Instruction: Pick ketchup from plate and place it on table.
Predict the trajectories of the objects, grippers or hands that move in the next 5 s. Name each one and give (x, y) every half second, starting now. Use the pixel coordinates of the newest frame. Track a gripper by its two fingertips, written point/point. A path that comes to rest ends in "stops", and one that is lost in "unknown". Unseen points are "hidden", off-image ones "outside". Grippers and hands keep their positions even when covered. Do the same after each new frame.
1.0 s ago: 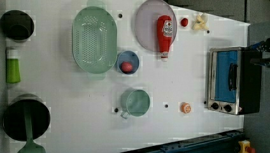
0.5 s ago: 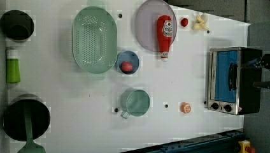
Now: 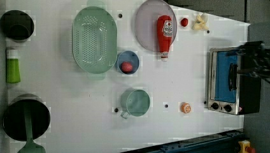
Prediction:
red ketchup bottle: (165, 36) (165, 36) (165, 36) (165, 36) (165, 36) (177, 36) (192, 37) (208, 41) (229, 54) (207, 68) (184, 82)
black robot gripper: (226, 54)/(237, 72) (196, 50)/(209, 60) (175, 48)/(190, 53) (164, 43)/(176, 46) (153, 41)/(162, 42) (165, 40)/(172, 41) (180, 41)/(188, 42) (196, 44)/(204, 45) (216, 53)/(224, 54) (196, 67)/(206, 71) (176, 80)/(189, 88)

